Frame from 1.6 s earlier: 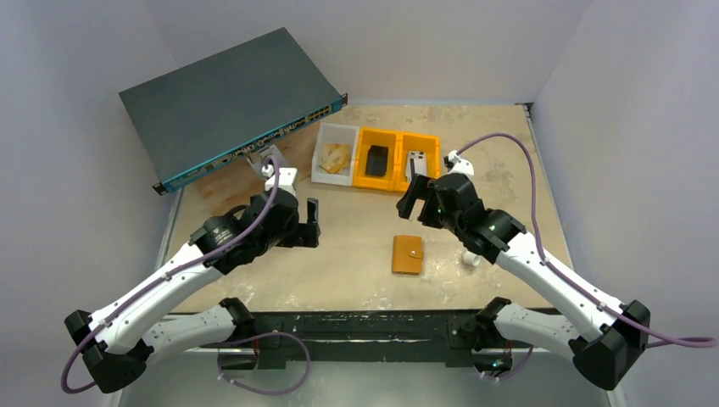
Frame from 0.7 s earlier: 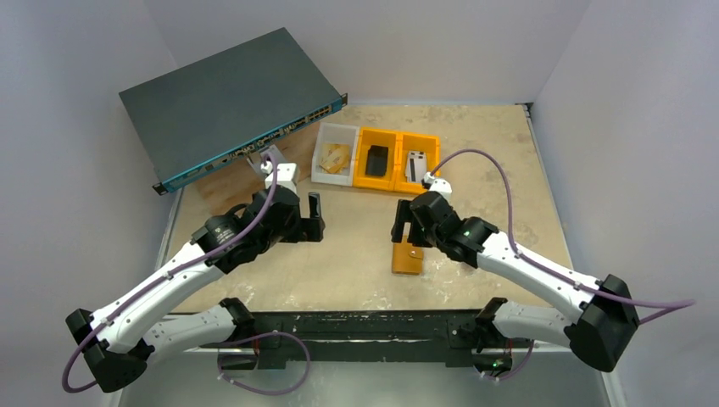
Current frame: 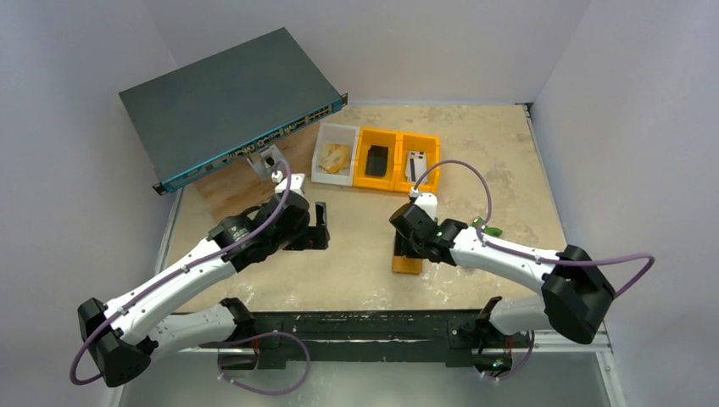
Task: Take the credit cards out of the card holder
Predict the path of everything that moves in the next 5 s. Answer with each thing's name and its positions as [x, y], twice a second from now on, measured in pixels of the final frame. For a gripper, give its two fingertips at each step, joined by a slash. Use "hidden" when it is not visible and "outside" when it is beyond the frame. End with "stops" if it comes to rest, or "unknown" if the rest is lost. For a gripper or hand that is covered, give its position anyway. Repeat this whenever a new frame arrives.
orange leather card holder: [408, 254] [399, 252] [389, 250] [380, 249] [369, 245] [365, 255] [382, 266] [374, 268] [357, 267] stops
robot's left gripper: [293, 235]/[328, 236] [297, 236]/[331, 237] [301, 238]/[336, 239] [314, 248]/[344, 247] [320, 251]/[343, 249] [311, 254]/[332, 251] [314, 262]/[331, 259] [317, 266]/[333, 263] [318, 267]/[330, 265] [330, 272]/[335, 271] [335, 271]/[339, 270]
robot's right gripper: [400, 247]/[417, 248] [407, 252]/[419, 253] [409, 248]/[411, 248] [392, 248]/[394, 248] [377, 241]/[379, 241] [363, 242]/[364, 241] [380, 257]/[381, 257] [376, 252]/[377, 252] [363, 252]/[364, 252] [395, 280]/[396, 280] [394, 271]/[395, 272]

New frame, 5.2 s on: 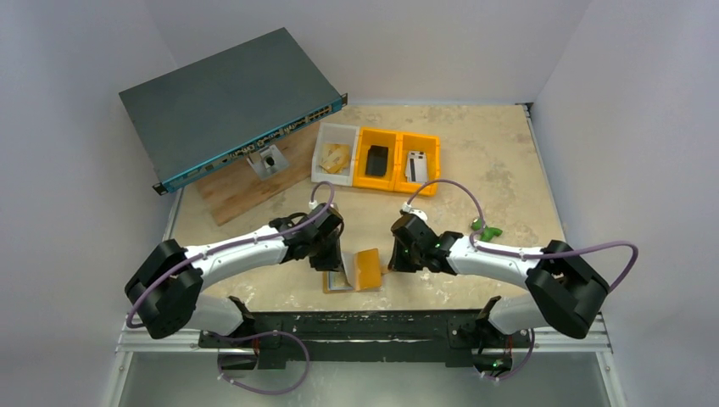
robot's left gripper: [339, 269]/[343, 268] [359, 269]/[364, 268] [366, 271]/[370, 270] [366, 271]/[370, 270] [362, 265]/[368, 264] [332, 269]/[336, 269] stops
robot's right gripper: [391, 266]/[392, 266] [386, 261]/[391, 262] [379, 250]/[385, 251] [373, 261]/[374, 261] [374, 267]/[375, 267] [371, 267]/[373, 267] [361, 267]/[364, 267] [355, 271]/[358, 271] stops

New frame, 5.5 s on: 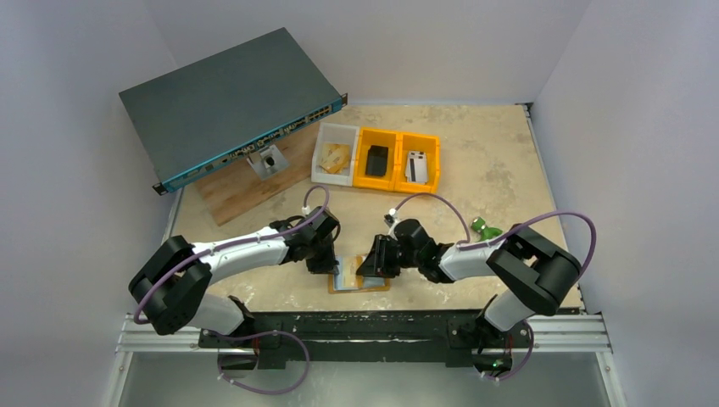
gold credit card: [354, 272] [355, 272] [358, 271] [363, 269] [365, 265] [367, 261] [359, 233] [342, 168] [334, 156] [339, 160] [339, 162]
robot's left gripper: [336, 271]/[336, 271] [336, 271]/[337, 271] [337, 271]/[338, 271] [337, 271]/[338, 271] [337, 271]/[338, 270] [330, 269]/[336, 268] [308, 257]/[339, 255] [293, 249]/[325, 246] stops
robot's right gripper: [357, 271]/[363, 273] [355, 270]/[359, 272] [361, 269]/[362, 269] [367, 268]/[368, 268] [373, 265]/[374, 265] [372, 259]/[373, 259] [366, 244]/[367, 244] [348, 170]/[349, 170] [337, 153]/[338, 153] [335, 151]/[341, 154] [346, 157]/[353, 161]

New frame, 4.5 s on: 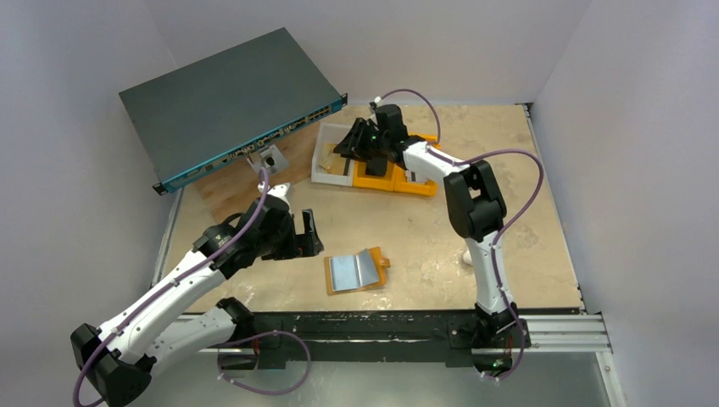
orange leather card holder: [356, 271] [356, 271] [356, 271] [356, 271] [356, 271] [355, 271] [349, 272] [340, 276] stops
robot's left gripper: [289, 249]/[322, 247] [291, 249]/[323, 246] [292, 249]/[325, 246] [291, 252]/[324, 249] [291, 257]/[324, 254] [294, 258]/[326, 255] [295, 260]/[327, 256] [308, 268]/[321, 266] [321, 270]/[323, 269] [325, 273]/[326, 273] [328, 273]/[328, 272]
robot's right gripper: [335, 151]/[342, 154] [348, 159]/[355, 163] [356, 189]/[368, 192] [340, 240]/[359, 238] [339, 263]/[360, 258] [337, 271]/[357, 265] [338, 273]/[349, 269] [337, 273]/[338, 272] [336, 273]/[337, 273] [337, 273]/[338, 273] [335, 274]/[343, 274]

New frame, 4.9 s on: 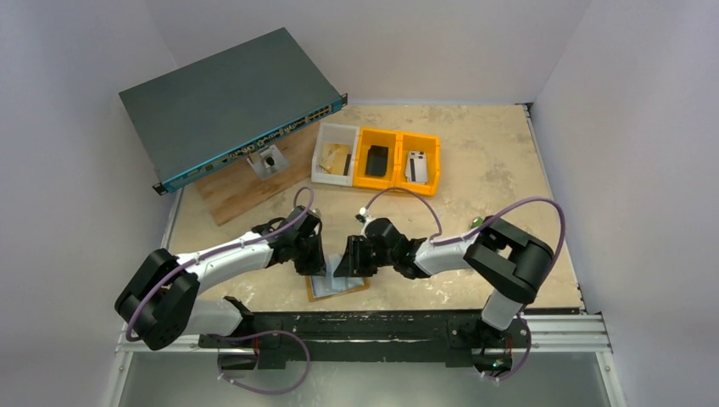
robot's left gripper: [328, 273]/[328, 272] [329, 272]/[330, 272] [345, 270]/[346, 270] [355, 273]/[356, 273] [348, 264]/[350, 264] [322, 265]/[324, 265] [313, 275]/[315, 275] [316, 275]/[318, 275] stops
robot's right gripper: [335, 274]/[342, 274] [338, 270]/[350, 270] [349, 257]/[361, 258] [356, 260]/[369, 261] [356, 261]/[367, 261] [341, 262]/[350, 261] [334, 275]/[341, 274] stops

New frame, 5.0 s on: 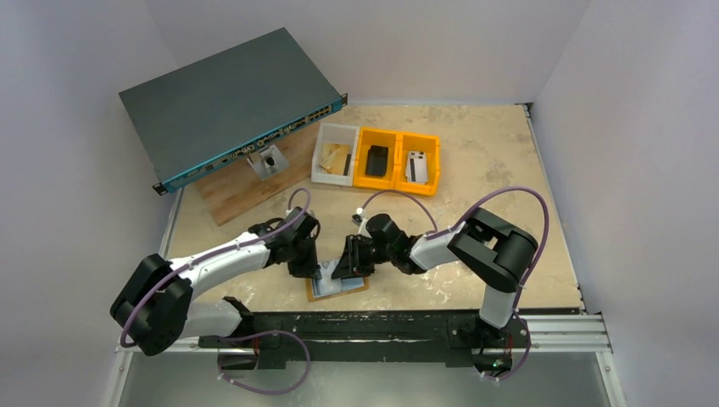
silver credit card: [329, 278] [333, 277] [335, 276] [336, 275] [336, 275] [336, 275] [339, 275] [340, 275] [342, 274] [348, 273] [349, 273]
robot's right gripper: [332, 276]/[337, 277] [337, 274]/[341, 275] [343, 274]/[345, 275] [344, 273]/[345, 274] [344, 274]/[344, 275] [346, 273]/[346, 274] [347, 270]/[350, 272] [343, 268]/[346, 270] [348, 269]/[349, 270] [357, 267]/[358, 268] [358, 267]/[358, 267]

